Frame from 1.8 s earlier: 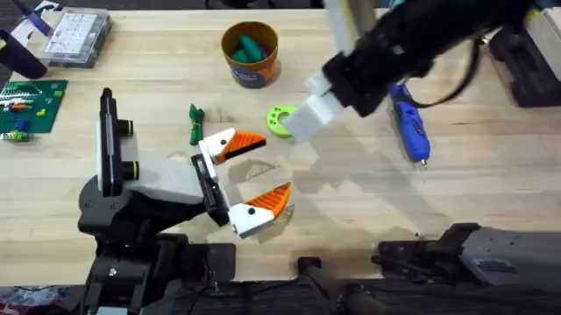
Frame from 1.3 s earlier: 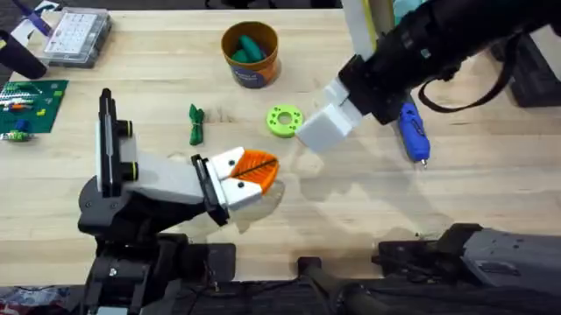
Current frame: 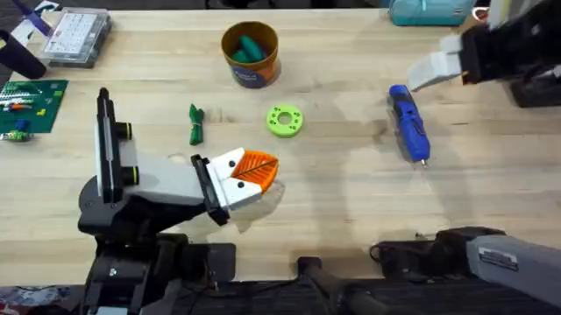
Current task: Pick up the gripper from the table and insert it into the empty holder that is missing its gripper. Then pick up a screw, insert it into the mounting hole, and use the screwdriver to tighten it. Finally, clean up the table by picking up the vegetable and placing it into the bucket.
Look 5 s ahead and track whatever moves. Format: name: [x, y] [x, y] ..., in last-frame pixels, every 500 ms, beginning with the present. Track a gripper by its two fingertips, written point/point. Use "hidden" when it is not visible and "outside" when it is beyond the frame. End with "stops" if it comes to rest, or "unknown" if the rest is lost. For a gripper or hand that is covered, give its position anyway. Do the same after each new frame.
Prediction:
blue electric screwdriver: [409, 123] [409, 123] [409, 123] [410, 124] [410, 125] [410, 125] hidden hidden hidden hidden [267, 11]
robot's right gripper: [413, 88]/[464, 81] [398, 106]/[438, 99] [390, 112]/[425, 106] [388, 116]/[421, 111] [405, 115]/[405, 115] [412, 101]/[412, 101] outside outside outside outside outside

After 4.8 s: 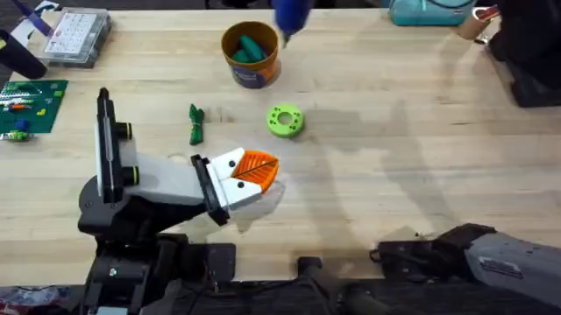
blue electric screwdriver: [292, 5] [261, 14] [247, 23] [222, 40] [216, 58] [213, 67] [207, 69] [201, 70] [195, 72] [193, 74] [191, 77]
robot's right gripper: outside outside outside outside [179, 30]/[179, 30] [188, 64]/[188, 64] [172, 77]/[172, 77] [171, 79]/[171, 79] [170, 81]/[170, 81] [166, 88]/[166, 88] [166, 88]/[166, 88]

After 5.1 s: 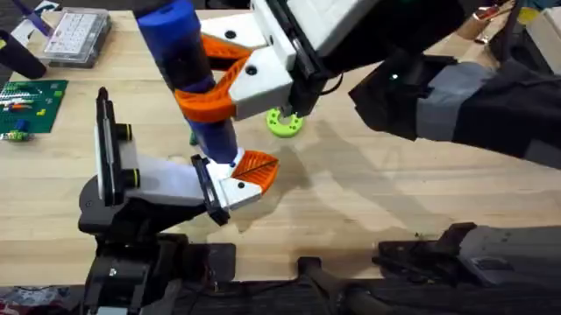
blue electric screwdriver: [190, 77] [193, 78] [194, 80] [194, 80] [194, 81] [194, 82] [193, 84] [193, 86] [202, 72] [222, 39] [276, 33]
robot's right gripper: [166, 88]/[166, 88] [171, 88]/[171, 88] [173, 90]/[173, 90] [172, 91]/[172, 91] [171, 92]/[171, 92] [172, 93]/[172, 93] [172, 95]/[172, 95] [171, 97]/[171, 97] [171, 97]/[171, 97] outside outside

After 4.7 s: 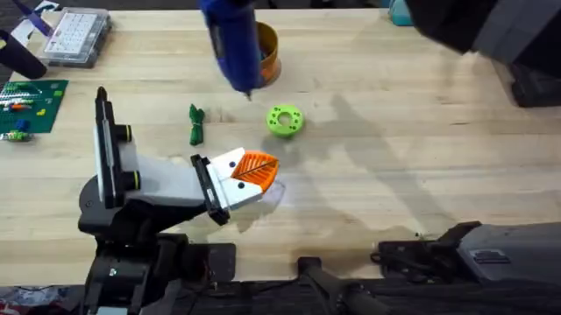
blue electric screwdriver: [231, 26] [306, 37] [373, 46] [390, 94] [391, 105] [392, 116] stops
robot's left gripper: [279, 163]/[279, 163] [279, 163]/[279, 163] [279, 163]/[279, 163] [279, 163]/[279, 163] [279, 163]/[279, 163] [279, 163]/[279, 163] [267, 142]/[290, 185] [249, 116]/[282, 155] [226, 82]/[267, 103] [190, 85]/[235, 90] [164, 115]/[205, 112]
robot's right gripper: outside outside [352, 32]/[352, 32] [372, 89]/[372, 89] [380, 115]/[380, 115] [376, 131]/[376, 101] [369, 122]/[381, 84] [375, 38]/[428, 17] [426, 14]/[496, 3] [423, 78]/[486, 68] [420, 92]/[481, 82]

